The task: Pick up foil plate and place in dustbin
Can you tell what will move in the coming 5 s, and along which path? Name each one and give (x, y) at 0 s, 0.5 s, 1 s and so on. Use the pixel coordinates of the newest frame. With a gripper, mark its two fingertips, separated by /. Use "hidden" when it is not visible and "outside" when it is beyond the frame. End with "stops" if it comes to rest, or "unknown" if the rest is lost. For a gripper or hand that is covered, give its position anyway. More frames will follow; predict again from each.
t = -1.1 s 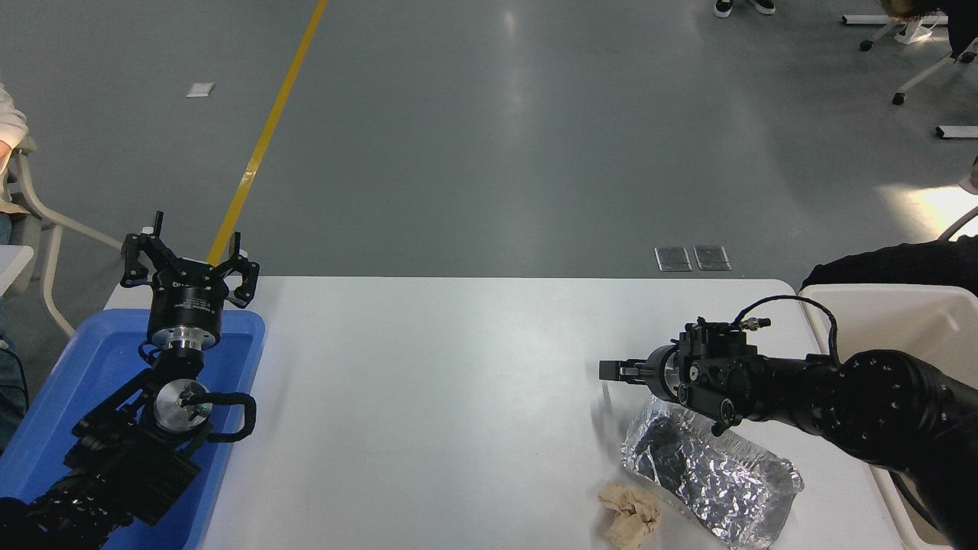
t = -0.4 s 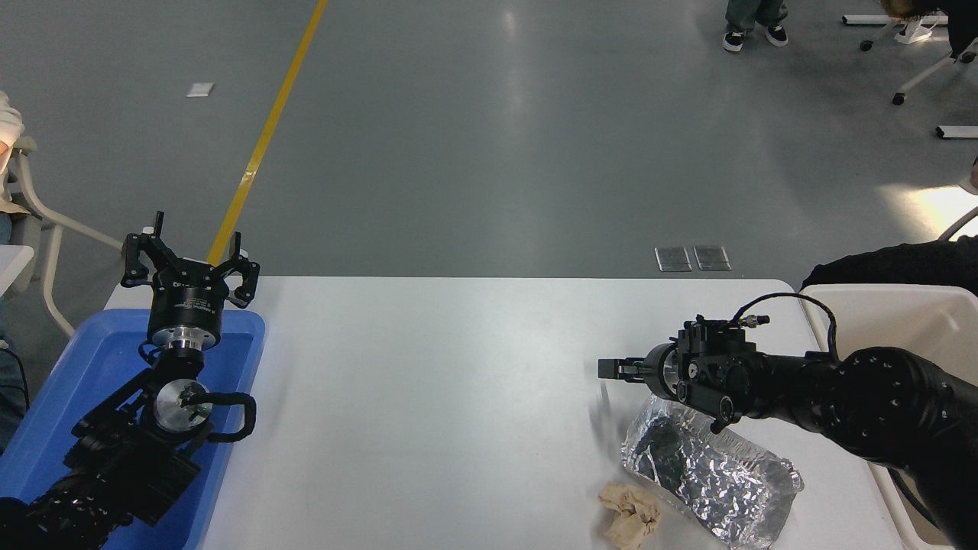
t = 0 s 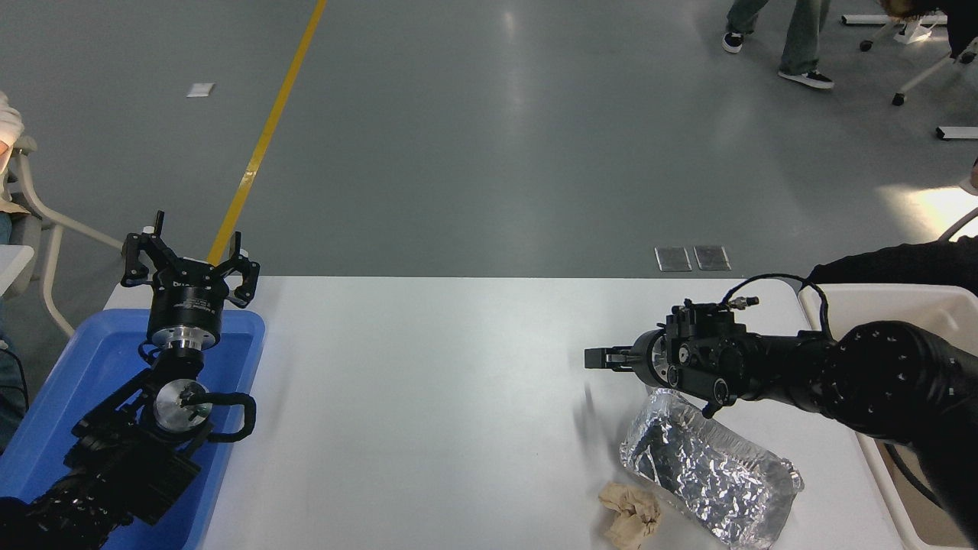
crumpled brown paper: (630, 515) (630, 515) (630, 515) (630, 515) (630, 515) (630, 515) (630, 515) (630, 515) (630, 515) (630, 515) (645, 532)
robot's right gripper: (599, 360)/(652, 361) (642, 325)/(700, 326) (704, 306)/(777, 304) (729, 308)/(811, 302) (760, 315)/(845, 314) (841, 391)/(926, 389) (851, 439)/(929, 457) (789, 465)/(857, 488) (761, 502)/(807, 521) (766, 529)/(766, 529) (787, 512)/(787, 512)

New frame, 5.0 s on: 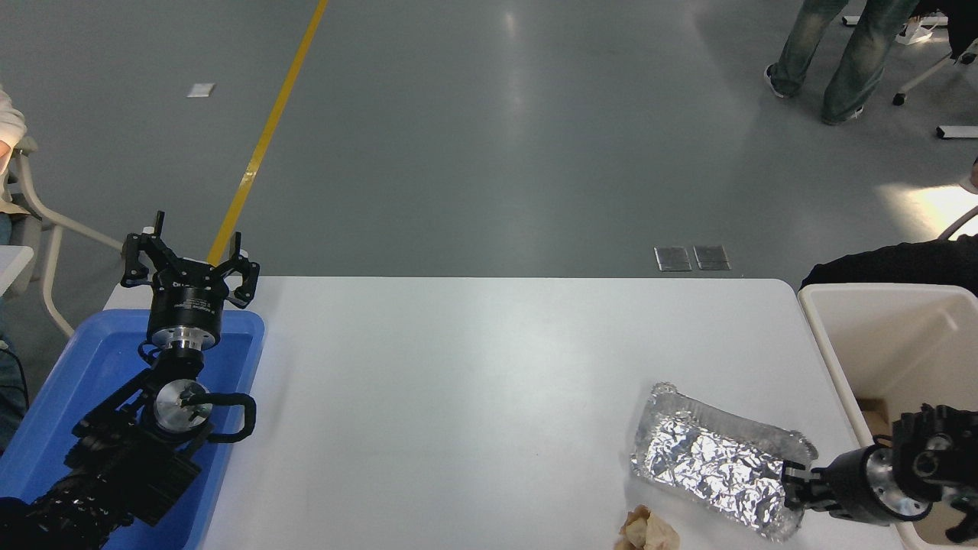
silver foil plate: (721, 461) (771, 370) (808, 273) (901, 236) (969, 254) (961, 324) (931, 394) (902, 428) hidden hidden hidden
robot's right gripper: (791, 509)/(791, 509) (870, 389)/(870, 389) (925, 274)/(925, 274) outside outside outside outside (964, 425)/outside (969, 299)/outside (789, 308)/(864, 327) (703, 342)/(786, 350)

